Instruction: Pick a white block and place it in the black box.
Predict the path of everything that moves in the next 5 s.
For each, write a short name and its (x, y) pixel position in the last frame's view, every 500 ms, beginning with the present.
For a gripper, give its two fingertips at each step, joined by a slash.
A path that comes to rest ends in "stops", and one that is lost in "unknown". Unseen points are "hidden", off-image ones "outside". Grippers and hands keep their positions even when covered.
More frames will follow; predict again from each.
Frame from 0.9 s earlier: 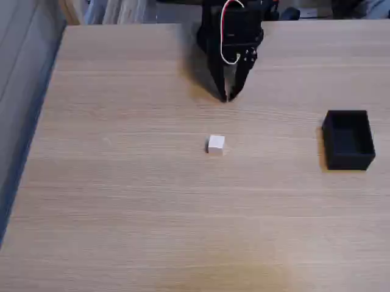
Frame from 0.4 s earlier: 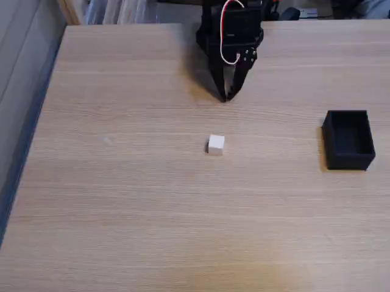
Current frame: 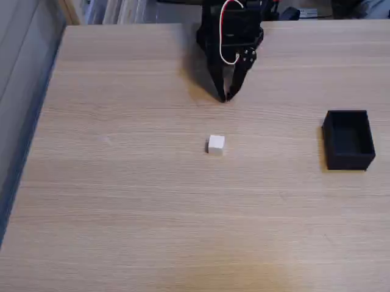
white block: (216, 145) (216, 145) (216, 145) (216, 145) (216, 145) (216, 145) (216, 145) (218, 143) (260, 128) (316, 111) (356, 112)
gripper: (226, 100)/(226, 100) (227, 100)/(227, 100) (224, 104)/(225, 104) (227, 111)/(234, 111) (210, 125)/(239, 127) (201, 138)/(231, 141) (203, 151)/(230, 153) (206, 151)/(216, 151) (250, 137)/(261, 136) (320, 113)/(328, 108) (363, 118)/(370, 113)

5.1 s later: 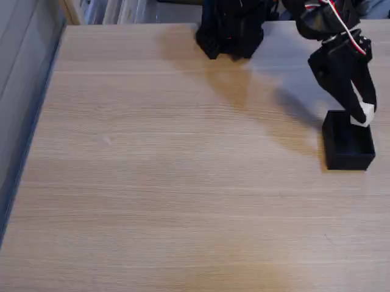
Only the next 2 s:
white block: (362, 114) (346, 140) stops
gripper: (366, 123)/(373, 117) (365, 134)/(386, 118) (308, 132)/(308, 132) (231, 100)/(231, 100) (227, 100)/(227, 100)

